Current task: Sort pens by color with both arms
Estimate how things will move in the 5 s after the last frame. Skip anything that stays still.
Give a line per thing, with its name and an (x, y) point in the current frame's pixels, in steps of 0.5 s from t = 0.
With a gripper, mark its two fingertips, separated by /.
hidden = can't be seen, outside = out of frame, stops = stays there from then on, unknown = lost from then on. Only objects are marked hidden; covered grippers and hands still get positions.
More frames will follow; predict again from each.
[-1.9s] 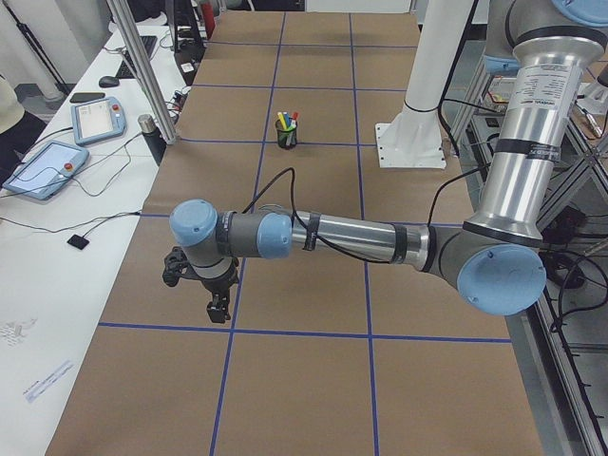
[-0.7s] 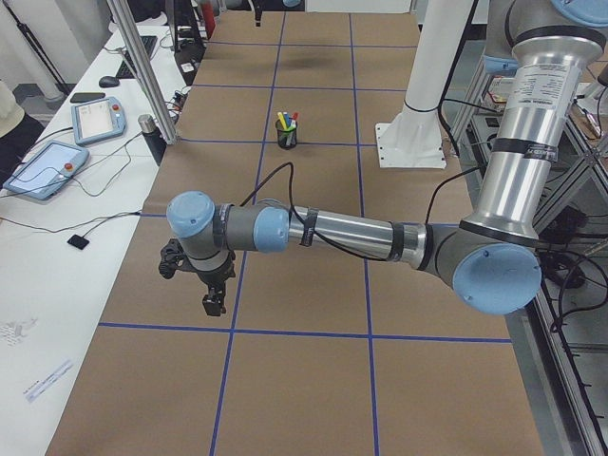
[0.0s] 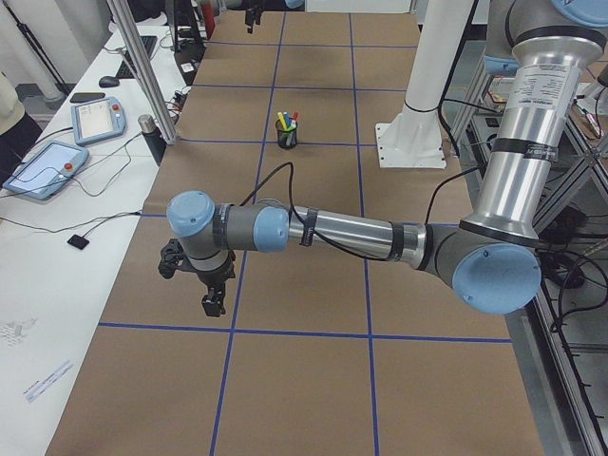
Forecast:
robot's left gripper: (221, 312)/(231, 279) (221, 312)/(231, 280) (217, 306)/(228, 274) (211, 301)/(222, 268) (210, 299)/(220, 267) stops
robot's right gripper: (251, 35)/(258, 27) (252, 55)/(265, 50) (268, 84)/(285, 77) (279, 97)/(295, 89) (287, 107)/(301, 97) (282, 111)/(295, 102) (281, 113)/(294, 104) (283, 116)/(296, 107) (284, 117)/(296, 108) (285, 117)/(295, 109) (285, 116)/(292, 111)

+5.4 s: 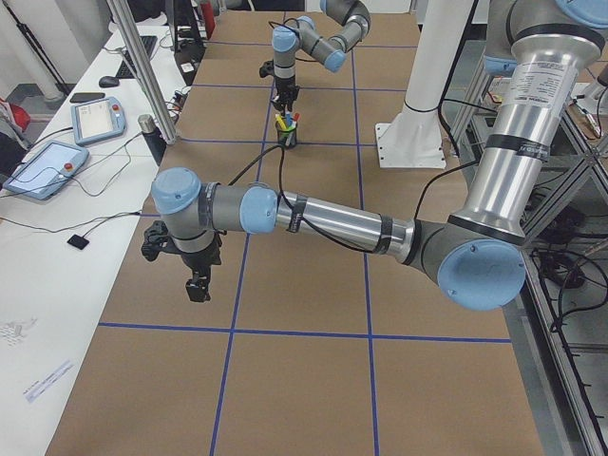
blue marker: (288, 130) (290, 129) (292, 128) (292, 128) hidden hidden hidden hidden hidden (256, 84) (256, 88)
robot's left gripper: (206, 299)/(217, 266) (206, 298)/(217, 265) (206, 296)/(217, 263) (195, 265)/(205, 234) (205, 224)/(210, 196) (230, 188)/(230, 164) (246, 164)/(244, 142) (265, 141)/(258, 122) (288, 124)/(278, 108) (303, 125)/(293, 110) (304, 125)/(295, 112)
robot's right gripper: (284, 117)/(290, 112) (285, 118)/(290, 115) (286, 118)/(289, 116) (285, 117)/(288, 115) (278, 112)/(281, 110) (275, 102)/(278, 100) (274, 87)/(277, 84) (264, 72)/(267, 70) (256, 57)/(258, 54) (248, 67)/(249, 64) (246, 88)/(246, 85)

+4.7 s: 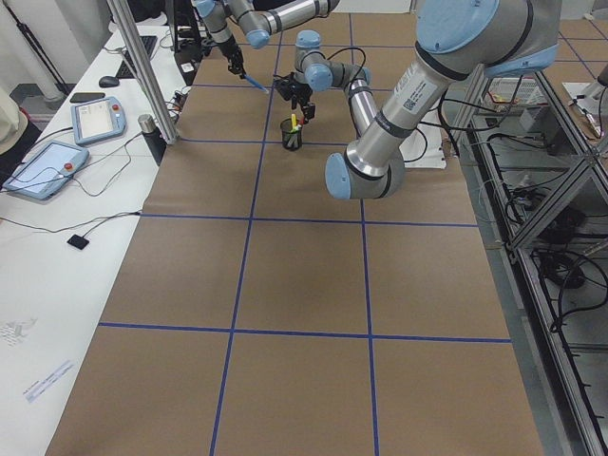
blue marker: (256, 84) (257, 92) (259, 101) (260, 108) stops
white marker with red cap: (295, 131) (295, 131) (295, 131) (294, 128) (293, 118) (272, 106) (250, 92) (238, 98) (241, 112) (243, 124) (243, 124)
robot's left gripper: (305, 124)/(294, 110) (305, 127)/(297, 116) (306, 128)/(300, 120) (304, 125)/(302, 122) (303, 111)/(301, 108) (291, 90)/(290, 87) (262, 86)/(261, 82) (248, 99)/(247, 96) (247, 102)/(246, 93) (253, 100)/(254, 81) (258, 130)/(259, 111)
robot's right gripper: (245, 79)/(245, 76) (249, 93)/(249, 90) (252, 96)/(252, 93) (252, 99)/(253, 92) (238, 77)/(241, 63) (230, 34)/(239, 23) (249, 25)/(257, 17) (252, 24)/(260, 16) (250, 11)/(259, 3) (250, 9)/(258, 2) (242, 34)/(252, 28)

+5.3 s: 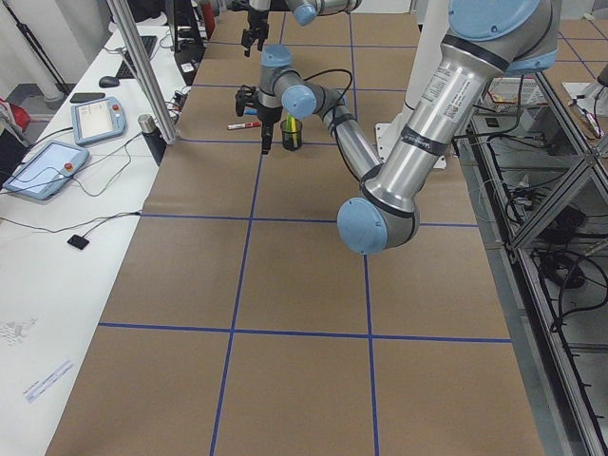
robot's left gripper: (264, 154)/(265, 135) (268, 182)/(270, 163) (267, 186)/(269, 167) (266, 187)/(268, 167) stops
robot's right gripper: (248, 57)/(259, 52) (265, 93)/(275, 84) (278, 112)/(283, 102) (287, 119)/(291, 111) (291, 121)/(293, 114) (291, 120)/(293, 116) (290, 120)/(292, 114) (288, 120)/(291, 113) (284, 121)/(287, 114) stops

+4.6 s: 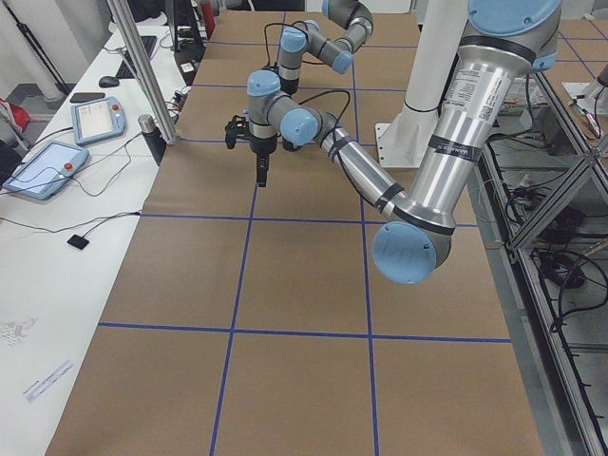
green highlighter: hidden hidden hidden hidden (287, 125) hidden hidden (214, 91) (221, 101) (232, 115) (243, 130)
robot's left gripper: (262, 187)/(264, 166) (262, 187)/(264, 166) (263, 186)/(264, 165) (263, 163)/(259, 143) (270, 148)/(261, 131) (271, 146)/(262, 128) (277, 139)/(264, 123) (293, 123)/(274, 111) (306, 122)/(286, 113) (302, 117)/(281, 109) (299, 118)/(278, 111)
robot's right gripper: (283, 121)/(285, 115) (284, 120)/(285, 116) (285, 120)/(286, 117) (285, 120)/(286, 117) (282, 116)/(283, 113) (279, 92)/(280, 90) (255, 60)/(256, 58) (220, 70)/(221, 69) (229, 100)/(231, 99) (238, 111)/(240, 110) (229, 96)/(237, 96)

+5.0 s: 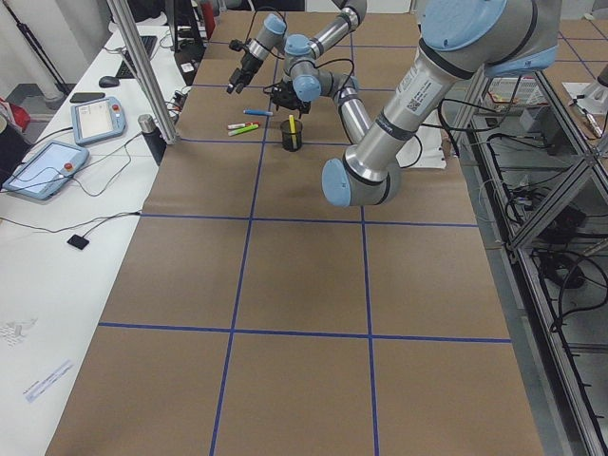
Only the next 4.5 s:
yellow highlighter: (294, 132) (294, 132) (294, 132) (294, 132) (292, 132) (290, 130) (291, 120) (291, 106) (275, 102) (253, 102)
robot's left gripper: (299, 118)/(278, 111) (301, 121)/(284, 115) (299, 117)/(284, 112) (297, 119)/(284, 115) (296, 121)/(285, 117) (292, 120)/(288, 118) (294, 112)/(290, 111) (298, 95)/(294, 93) (284, 83)/(281, 79) (262, 90)/(260, 86)
robot's right gripper: (229, 95)/(237, 95) (219, 64)/(230, 64) (232, 49)/(241, 47) (245, 44)/(257, 40) (264, 31)/(271, 20) (276, 24)/(277, 12) (288, 24)/(289, 14) (298, 15)/(299, 7) (299, 10)/(299, 2) (299, 10)/(299, 2)

